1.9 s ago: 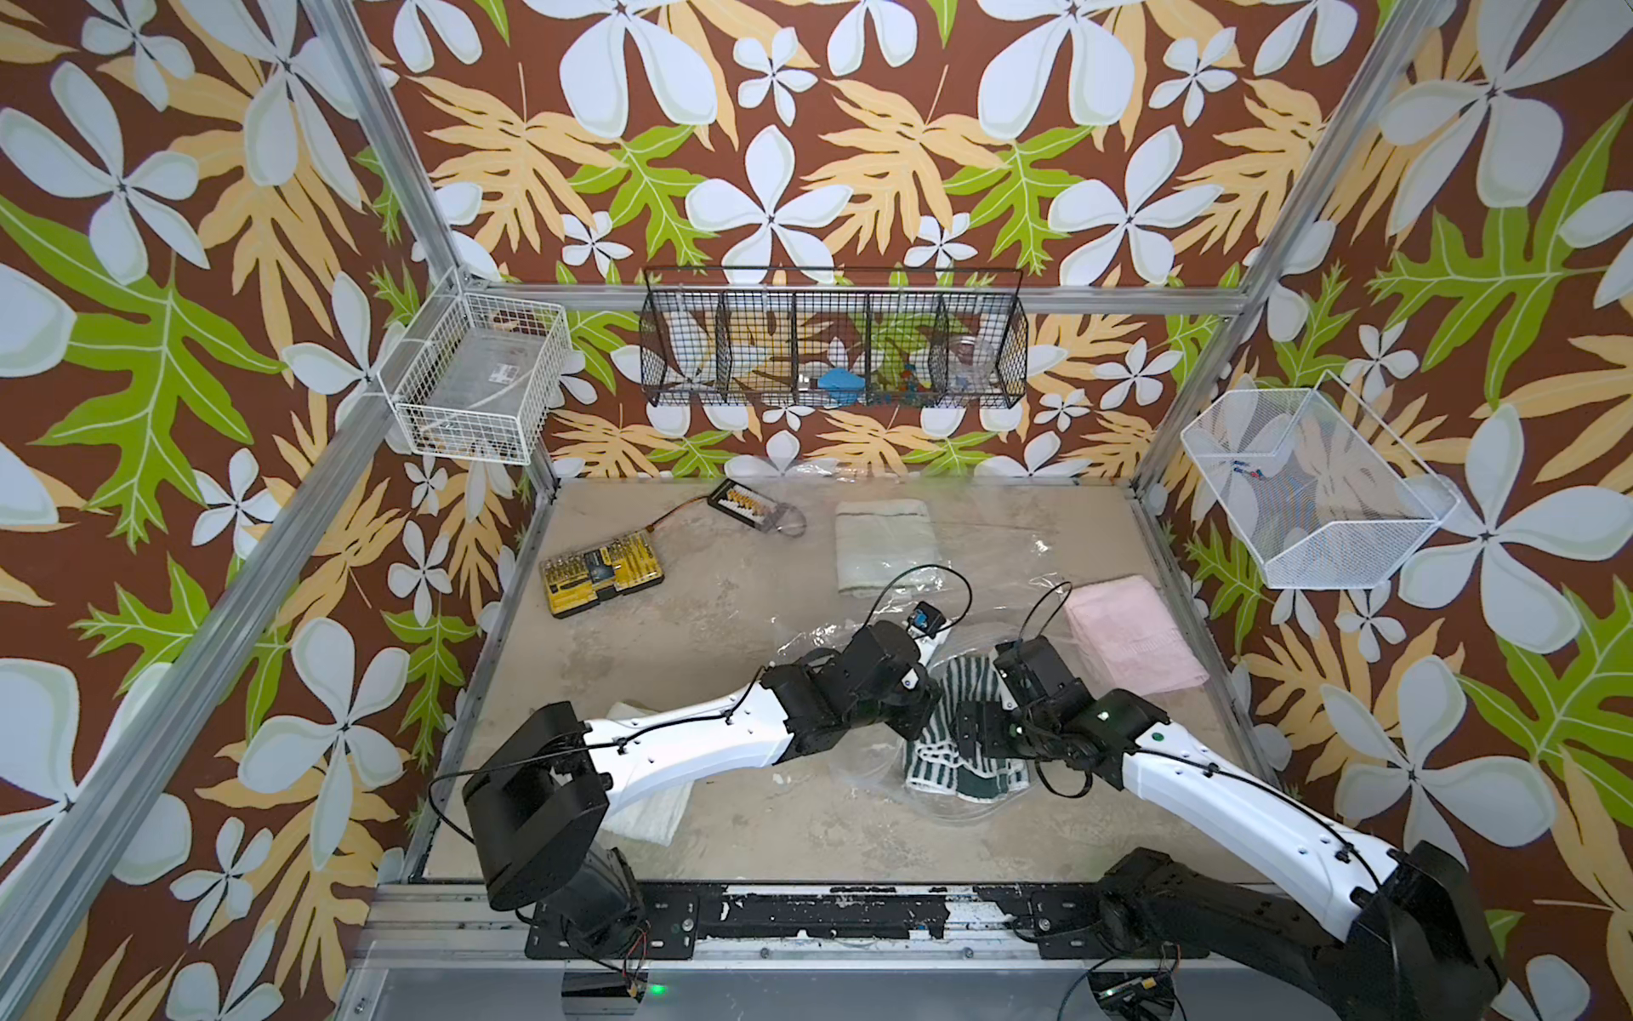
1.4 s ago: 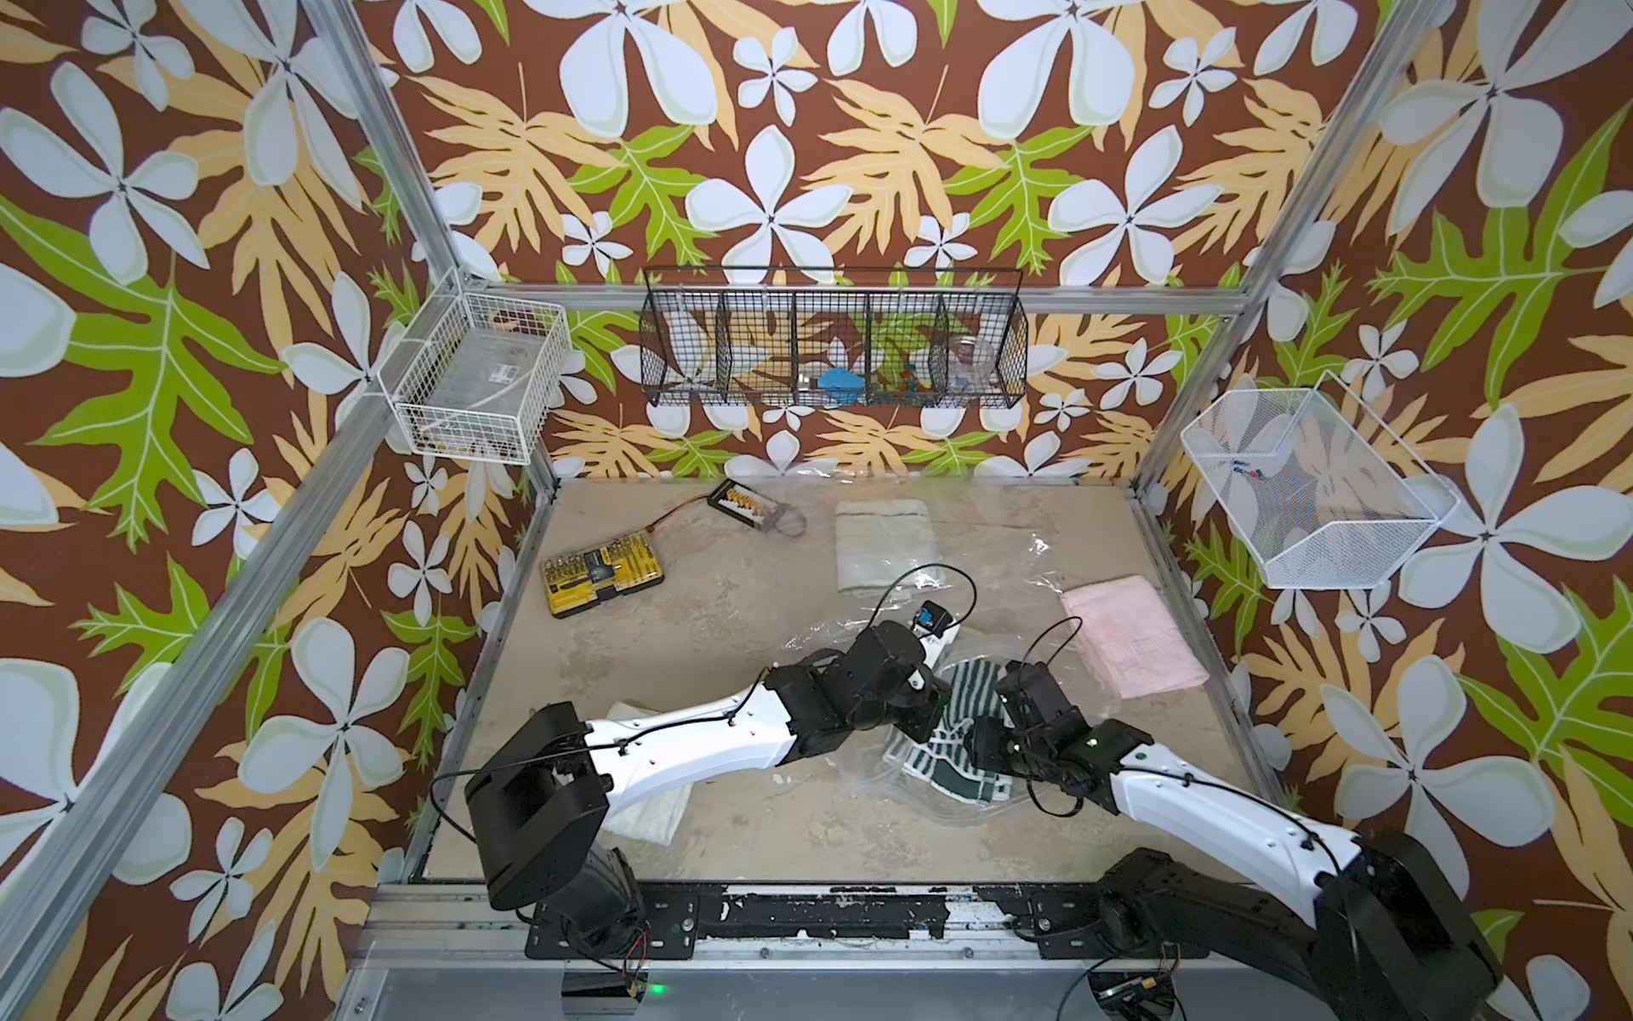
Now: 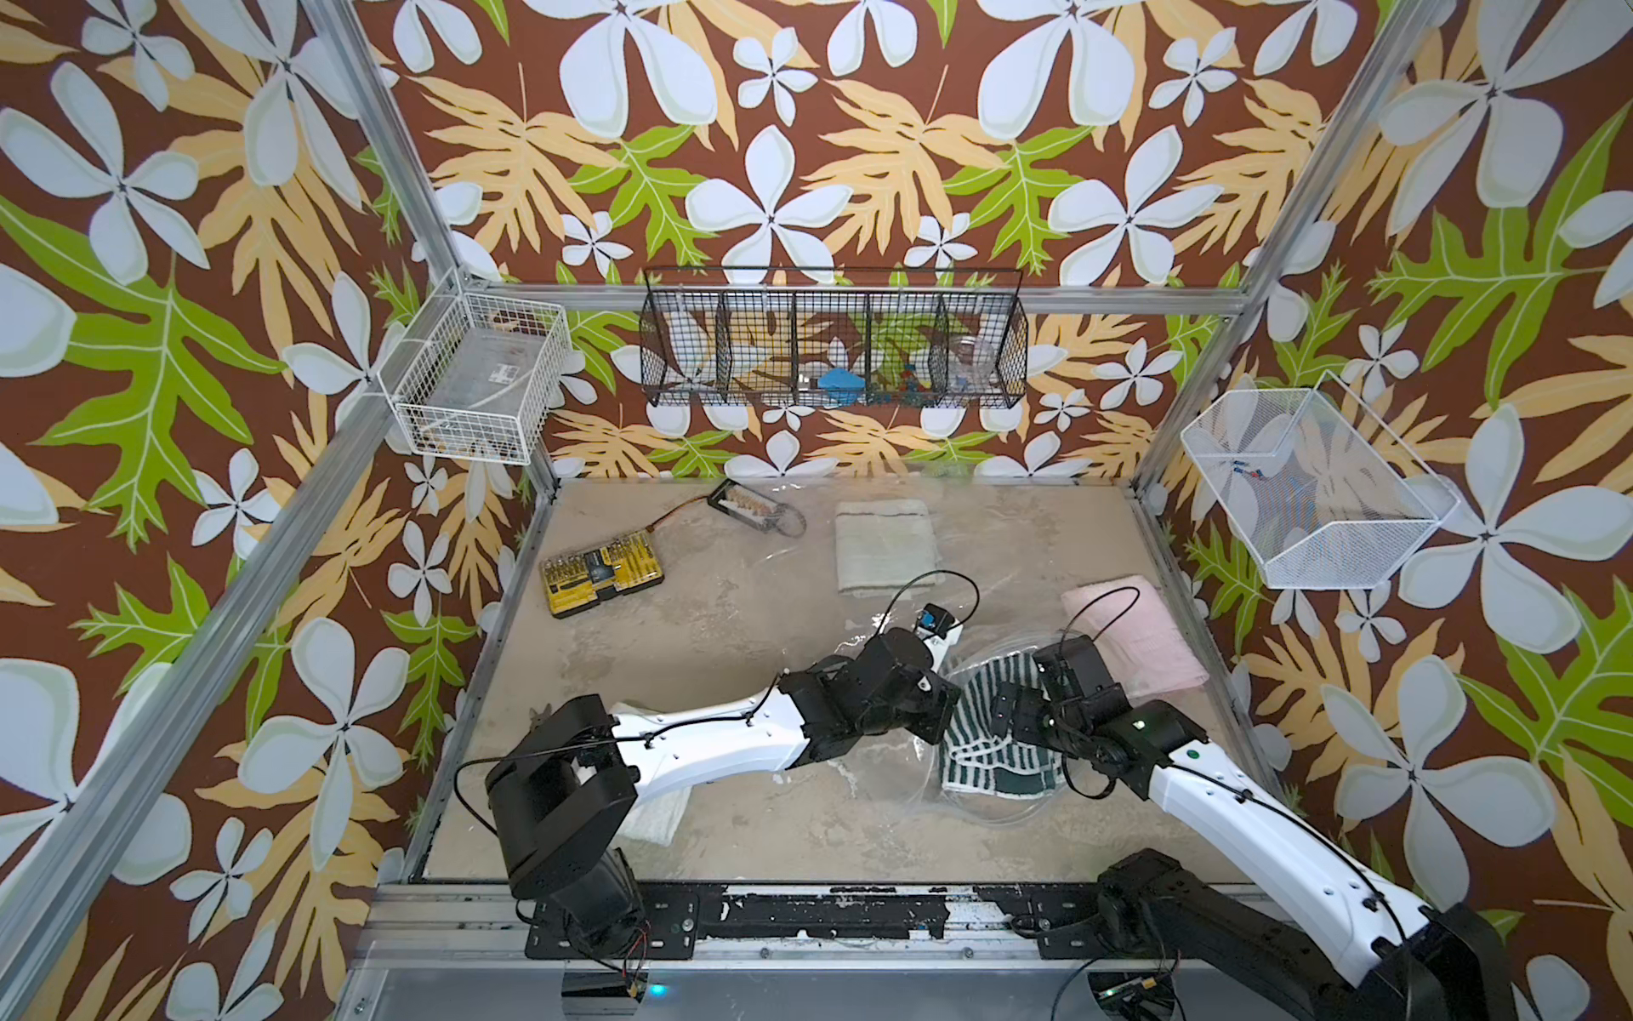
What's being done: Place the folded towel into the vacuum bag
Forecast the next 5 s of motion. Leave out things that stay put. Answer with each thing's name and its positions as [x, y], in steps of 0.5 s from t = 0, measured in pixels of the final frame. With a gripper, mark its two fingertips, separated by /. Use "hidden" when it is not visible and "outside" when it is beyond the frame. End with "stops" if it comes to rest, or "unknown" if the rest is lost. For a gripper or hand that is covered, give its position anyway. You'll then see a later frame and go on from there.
green and white striped towel: [1003, 725] [958, 708] [936, 706] [929, 705] [906, 674] [887, 670] [881, 669] [872, 663] [862, 659] [832, 673] [802, 689]
clear plastic vacuum bag: [898, 625] [898, 625] [896, 626] [886, 631] [873, 638] [847, 647] [842, 648] [834, 648] [828, 648] [810, 658] [791, 669]
robot's left gripper: [956, 691]/[957, 692] [968, 681]/[969, 681] [966, 679]/[967, 680] [970, 699]/[971, 699] [976, 719]/[978, 720] [989, 743]/[990, 744] [986, 744]/[986, 745] [988, 745]/[989, 746] [981, 750]/[982, 751] [975, 749]/[976, 750] [947, 739]/[968, 763]
robot's right gripper: [993, 706]/[1058, 722] [944, 708]/[972, 714] [957, 710]/[1016, 717] [957, 733]/[991, 761] [943, 706]/[954, 714] [931, 687]/[949, 688] [936, 719]/[965, 744] [897, 699]/[915, 727] [890, 698]/[893, 702] [873, 733]/[875, 733] [850, 727]/[852, 728]

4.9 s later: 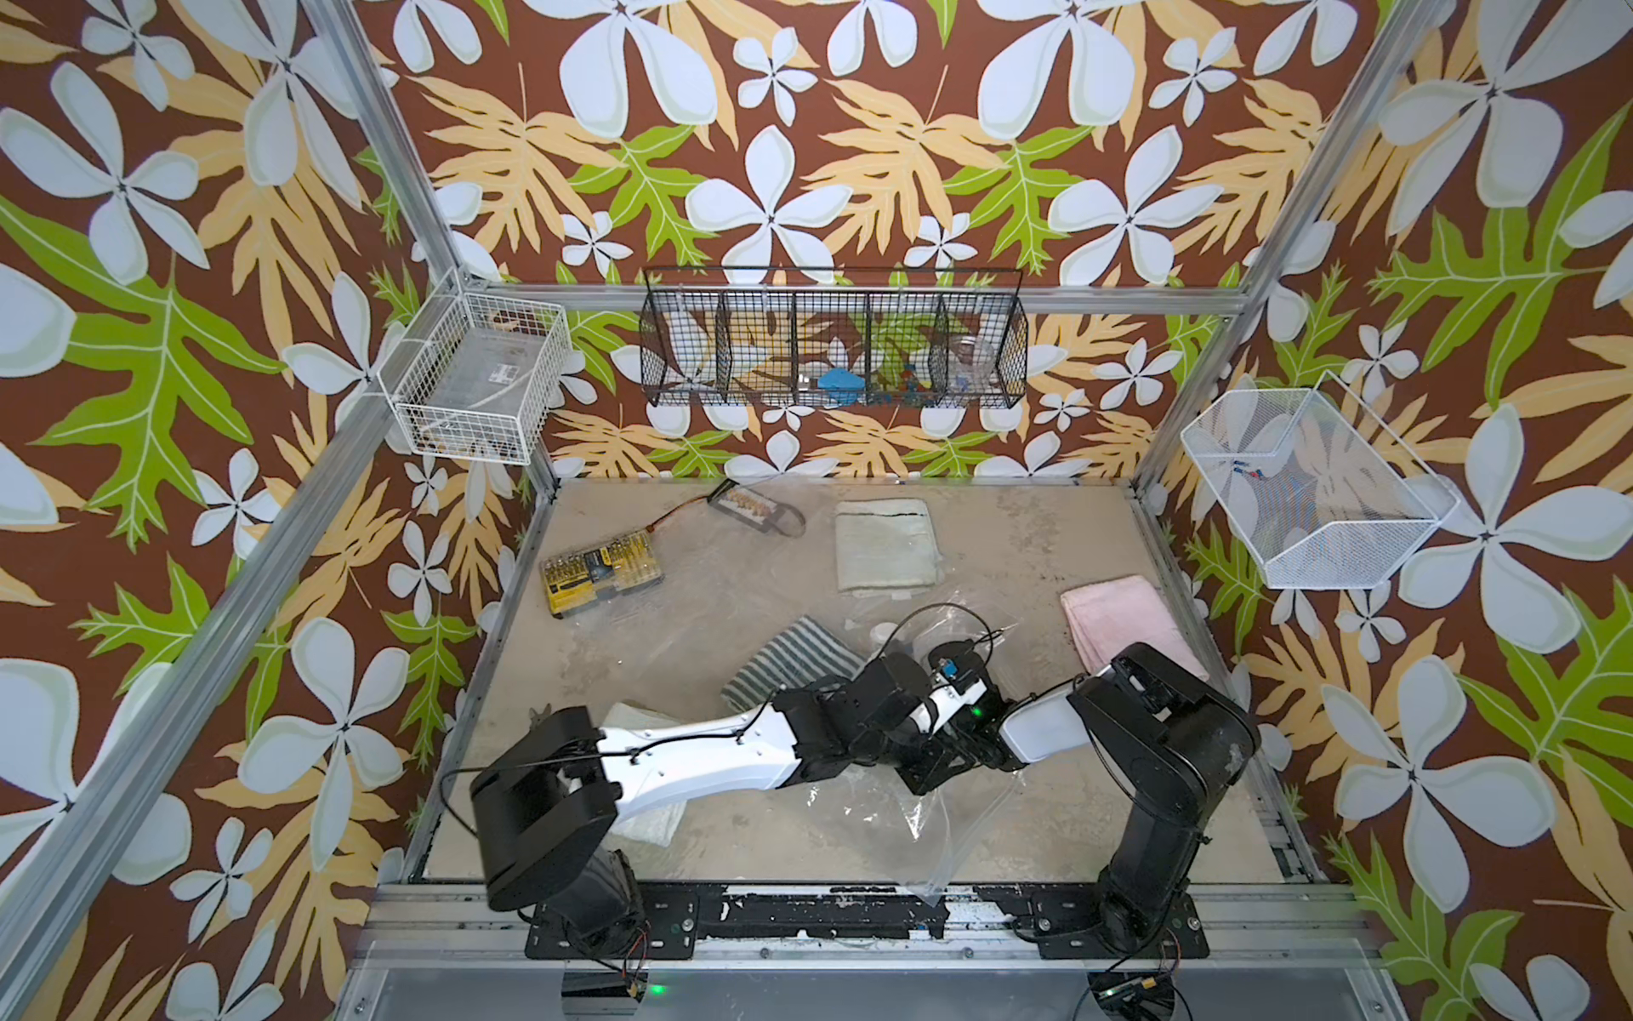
robot's left gripper: [956, 746]/[972, 764] [801, 671]/[841, 678] [600, 686]/[639, 648] [576, 690]/[607, 650] [613, 657]/[620, 649] [671, 618]/[673, 617] [671, 614]/[682, 606] [659, 638]/[687, 620] [842, 649]/[876, 655] [898, 671]/[925, 681] [925, 672]/[927, 673]
robot's right gripper: [848, 729]/[849, 729] [862, 721]/[863, 721] [861, 717]/[863, 717] [868, 715]/[870, 716] [871, 722]/[873, 723] [879, 739]/[881, 739] [825, 716]/[827, 717] [829, 712]/[831, 713] [827, 700]/[828, 701] [827, 700]/[829, 701] [833, 714]/[835, 715]

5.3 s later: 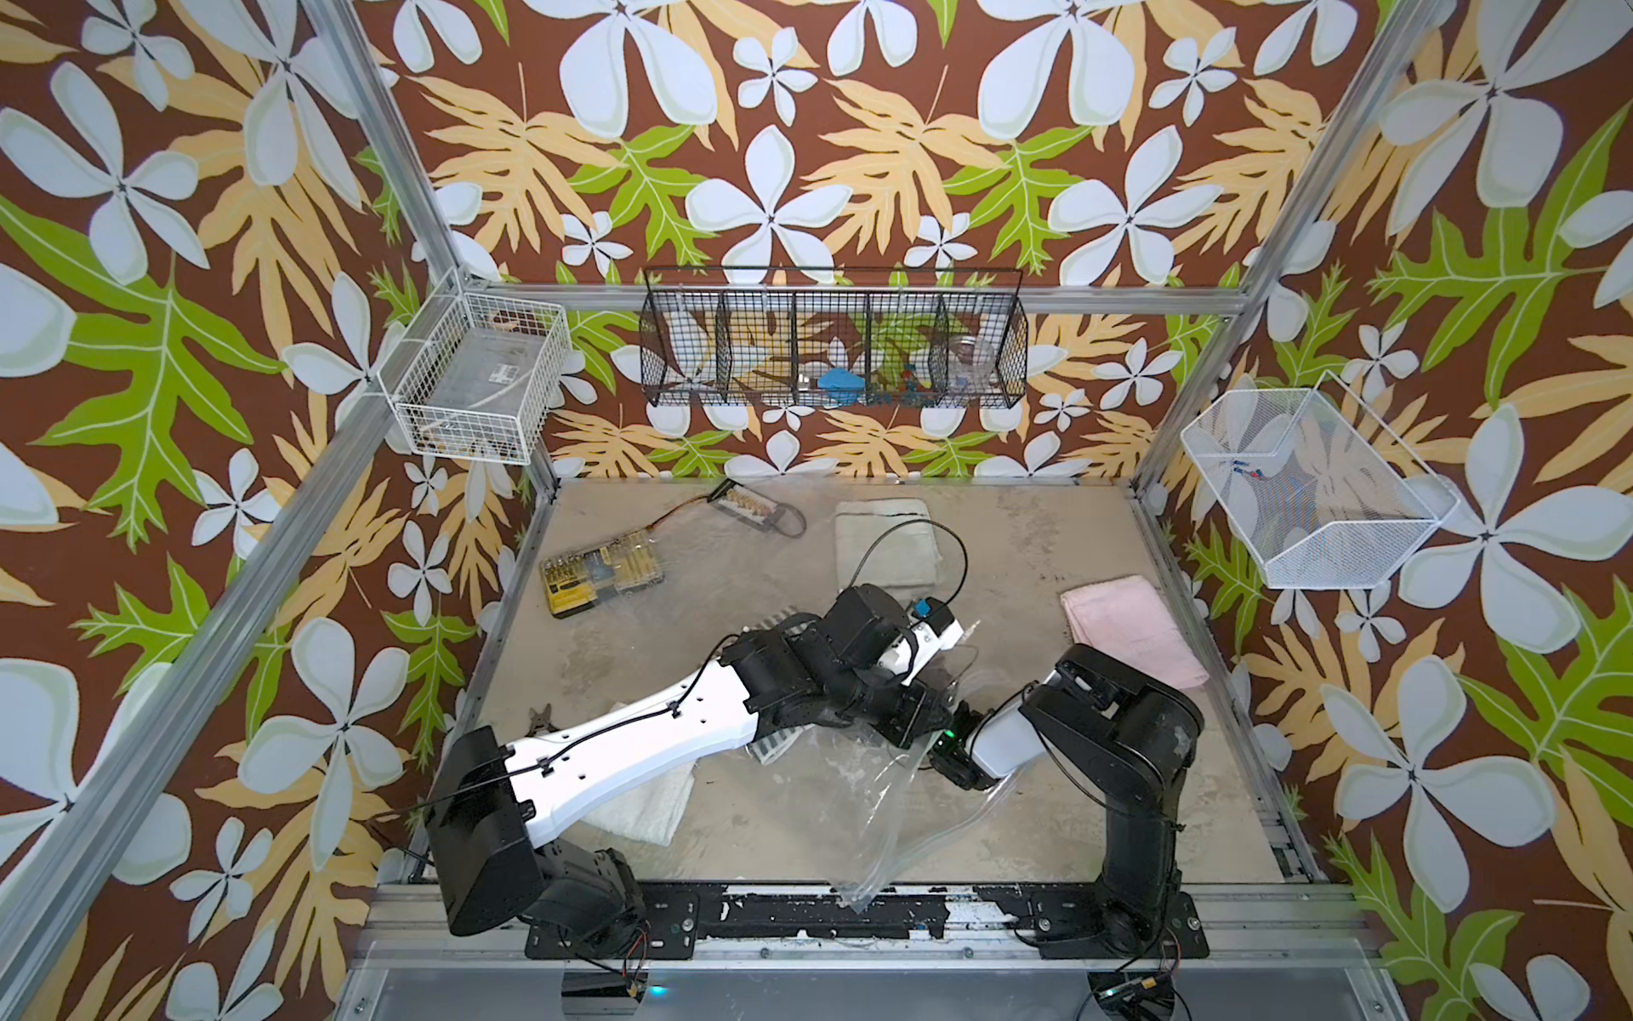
green and white striped towel: [786, 684] [750, 656] [750, 656] [761, 661] [782, 662] [782, 671] [771, 682] [758, 688] stops
clear plastic vacuum bag: [783, 671] [773, 666] [773, 666] [787, 667] [812, 671] [819, 677] [816, 683] stops
pale green folded towel: [885, 544] [885, 544] [885, 544] [885, 544] [885, 544] [885, 544] [885, 544] [885, 544] [885, 544] [905, 543] [985, 533]
robot's left gripper: [950, 720]/[951, 721] [951, 731]/[952, 731] [919, 683]/[943, 701] [871, 600]/[896, 605] [837, 586]/[861, 583] [811, 621]/[833, 618] [784, 629]/[807, 626] [773, 639]/[797, 637] [785, 611]/[809, 608] stops
robot's right gripper: [809, 707]/[810, 708] [776, 682]/[777, 683] [790, 698]/[806, 704] [887, 725]/[917, 733] [990, 672]/[1025, 688] [1008, 626]/[1045, 640] [1041, 554]/[1087, 567] [969, 545]/[1012, 558] [906, 528]/[943, 537] [918, 546]/[936, 550] [1015, 504]/[1019, 506]

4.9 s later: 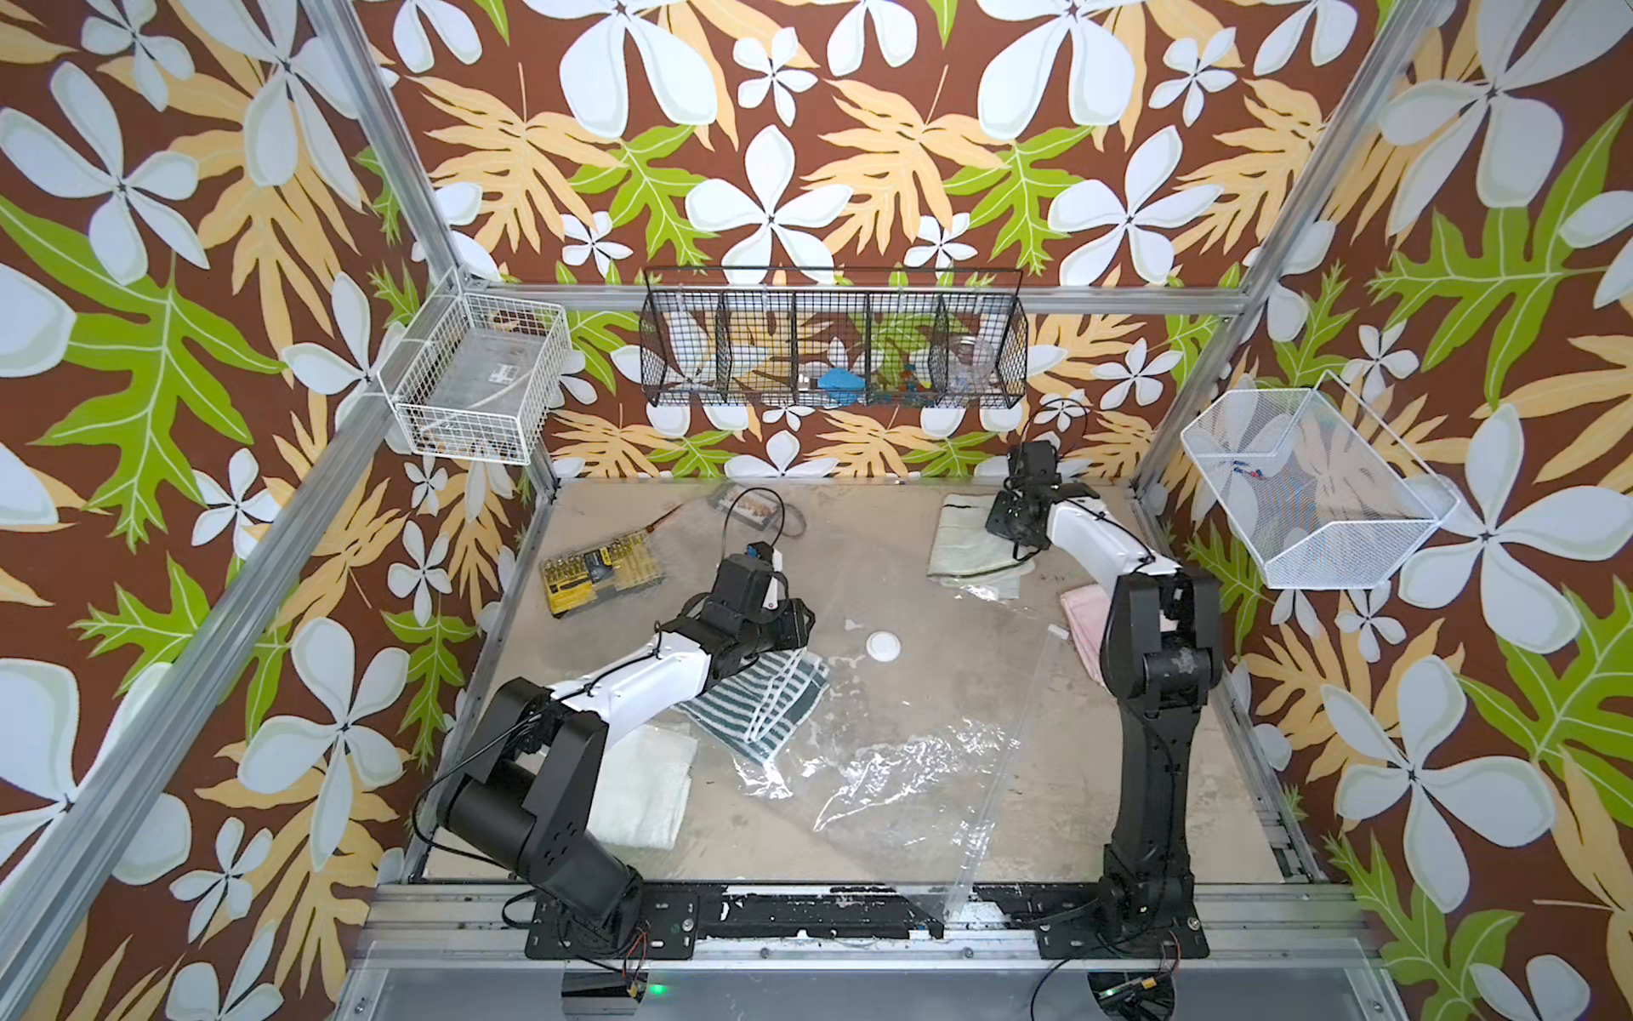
pale green folded towel: [982, 539] [993, 511] [958, 589] [944, 647] [939, 684] [938, 684] [924, 682] stops
robot's left gripper: [789, 621]/[813, 618] [788, 611]/[812, 608] [782, 578]/[808, 575] [805, 599]/[830, 597] [855, 638]/[880, 638] [904, 654]/[927, 653] [904, 659]/[926, 660] [906, 685]/[921, 685] [903, 689]/[917, 688] [901, 675]/[912, 674] [891, 686]/[902, 685]
robot's right gripper: [1007, 524]/[1012, 525] [1020, 470]/[1024, 471] [978, 555]/[982, 556] [947, 652]/[951, 654] [966, 642]/[1009, 646] [950, 696]/[981, 701] [958, 652]/[1001, 663] [940, 674]/[974, 684] [936, 669]/[947, 670] [939, 676]/[949, 676] [937, 703]/[969, 711]

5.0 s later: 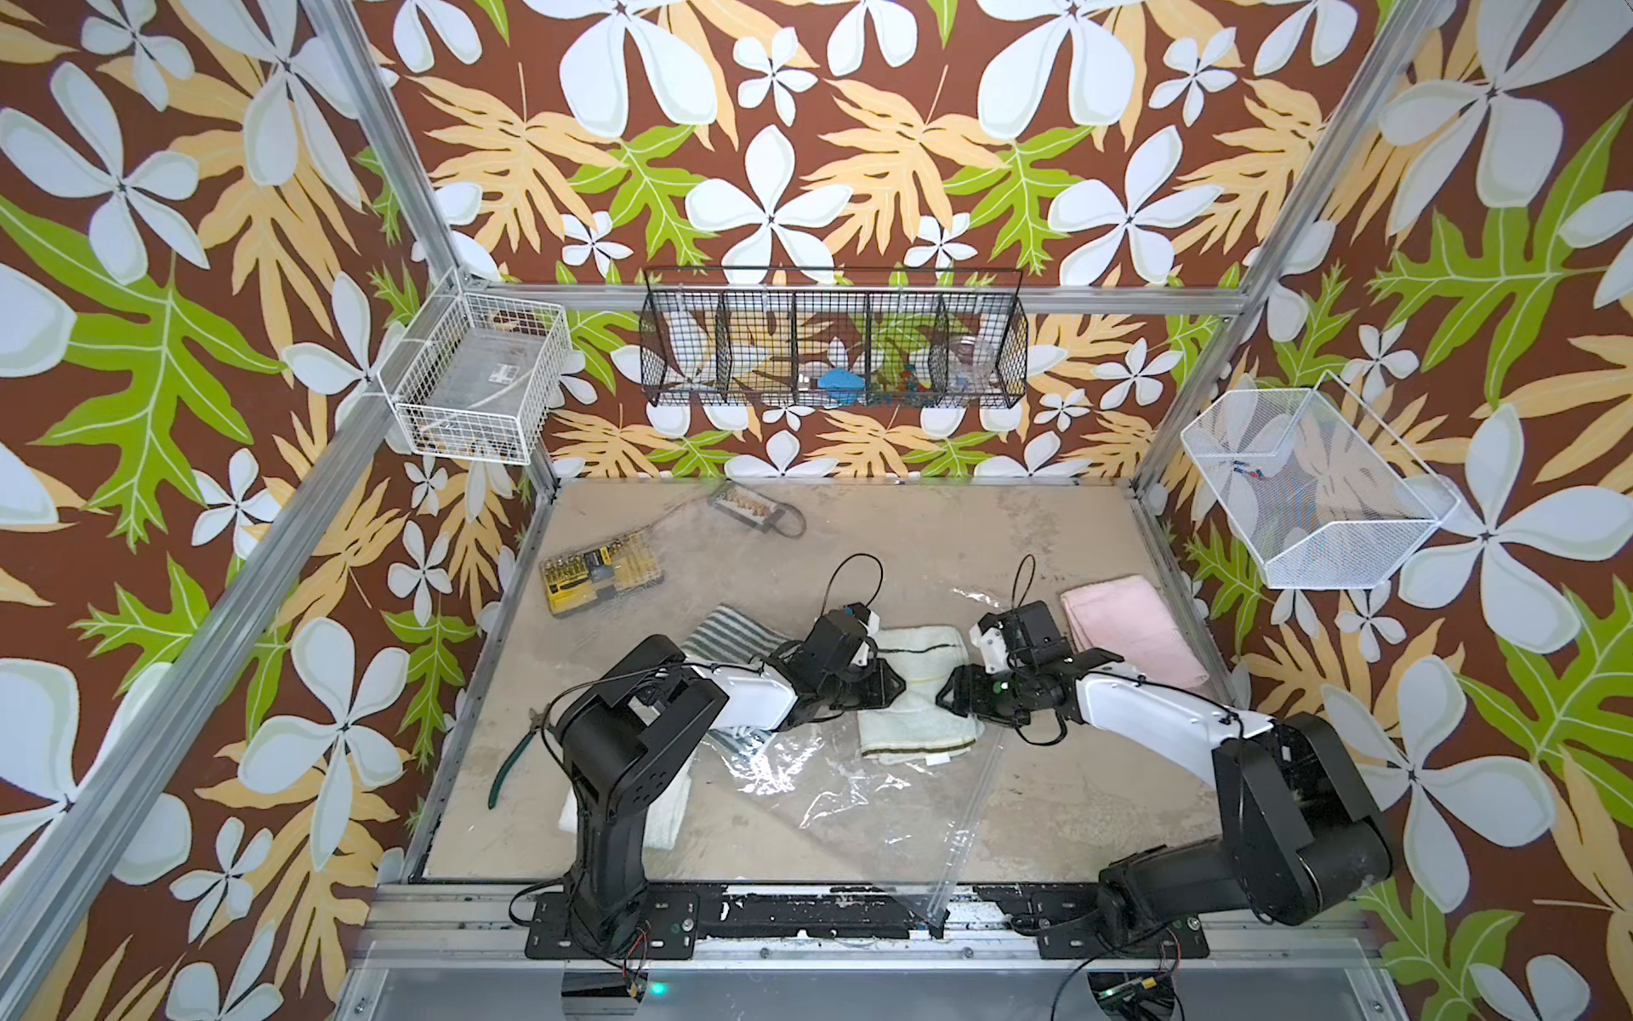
green and white striped towel: [743, 679] [743, 679] [739, 677] [727, 674] [729, 675] [733, 679] [740, 678] [759, 655] [777, 631] [799, 606] [837, 582]
clear plastic vacuum bag: [801, 694] [802, 694] [801, 693] [796, 692] [796, 692] [798, 692] [800, 690] [810, 681] [820, 672] [835, 660] [873, 633]
pale green folded towel: [916, 689] [908, 688] [906, 686] [902, 684] [893, 681] [892, 672] [893, 664] [911, 668] [929, 671] [943, 675] [941, 684]
robot's left gripper: [892, 686]/[903, 685] [904, 698]/[914, 697] [899, 693]/[909, 693] [843, 696]/[864, 694] [862, 704]/[871, 703] [848, 688]/[859, 687] [770, 677]/[787, 673] [708, 702]/[730, 691] [722, 704]/[744, 692] [770, 639]/[789, 630] [779, 610]/[800, 604]
robot's right gripper: [937, 701]/[969, 709] [935, 705]/[947, 710] [914, 699]/[923, 699] [933, 689]/[943, 687] [883, 697]/[894, 693] [864, 711]/[896, 700] [874, 704]/[899, 693] [896, 628]/[910, 625] [922, 648]/[935, 647] [938, 699]/[951, 699] [924, 699]/[937, 700]

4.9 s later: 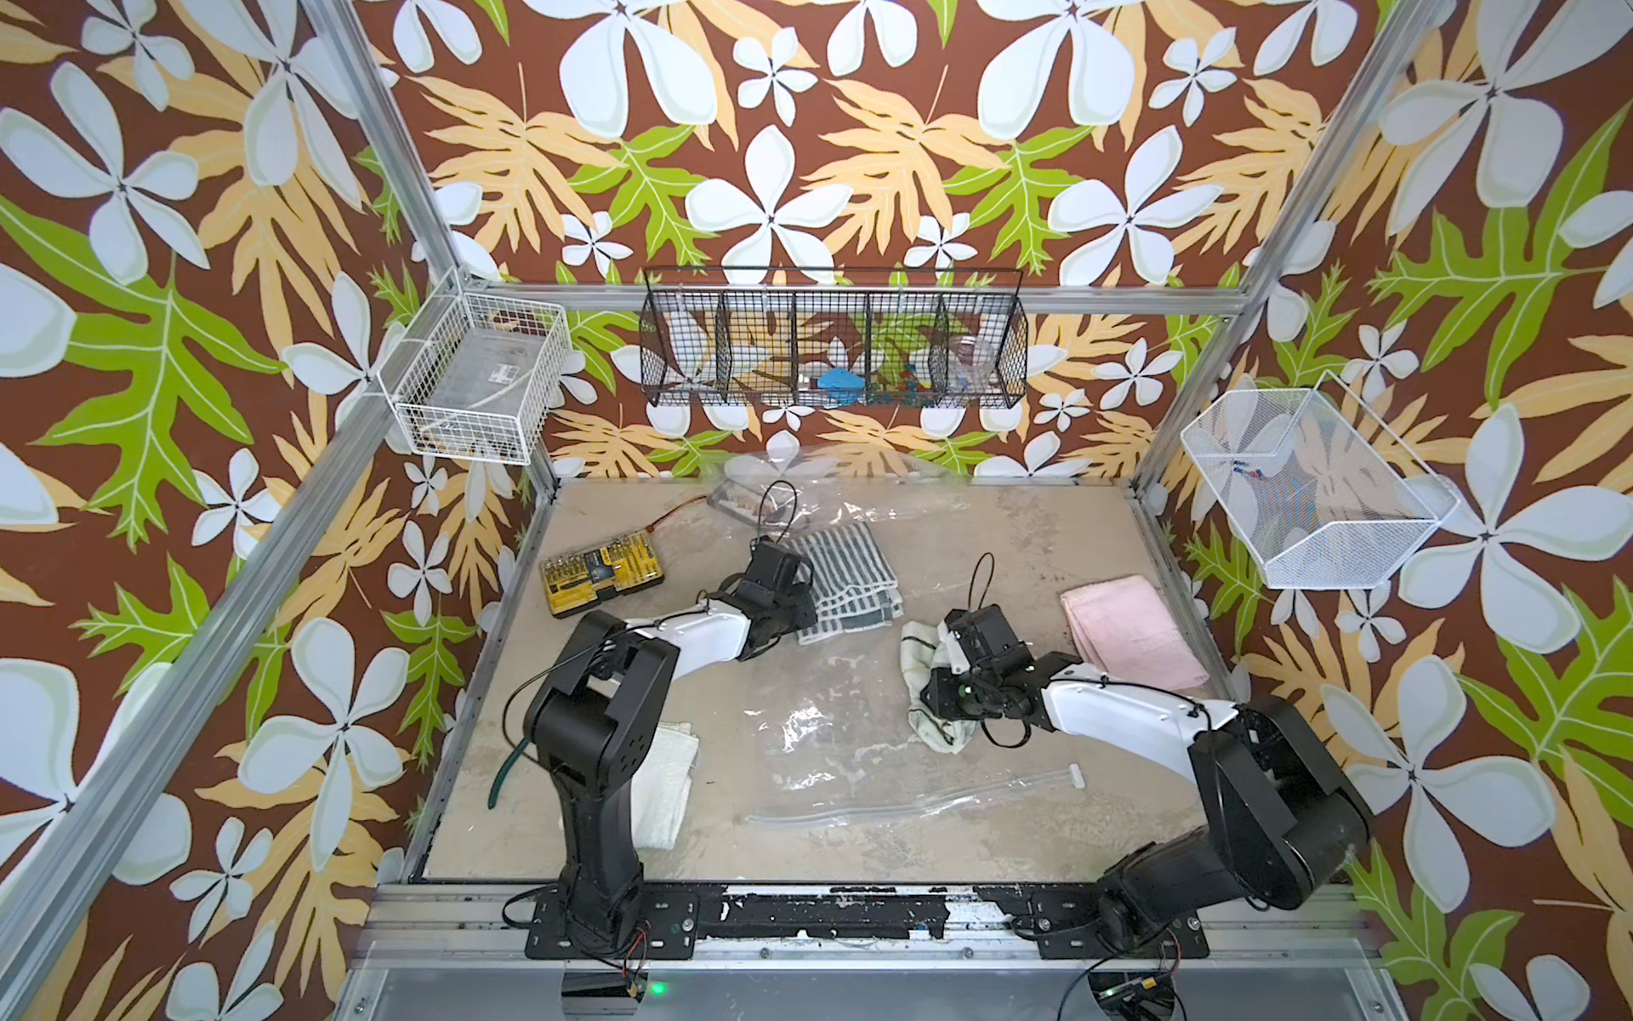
pale green folded towel: [939, 684] [957, 683] [974, 682] [985, 677] [985, 664] [985, 661] [985, 661] [985, 661] [972, 682] [934, 779] [921, 753]
robot's left gripper: [789, 610]/[809, 604] [790, 634]/[819, 635] [884, 780]/[920, 830] [861, 778]/[885, 830] [858, 755]/[871, 774] [864, 772]/[887, 815] [862, 753]/[881, 783] [870, 760]/[875, 767] [878, 697]/[880, 698] [883, 673]/[884, 673] [896, 698]/[897, 699]
robot's right gripper: [925, 703]/[938, 704] [937, 686]/[951, 686] [982, 690]/[996, 692] [978, 688]/[992, 691] [978, 679]/[992, 681] [978, 677]/[992, 679] [979, 676]/[993, 677] [981, 671]/[994, 673] [960, 696]/[974, 692] [925, 796]/[939, 790] [894, 759]/[908, 754]

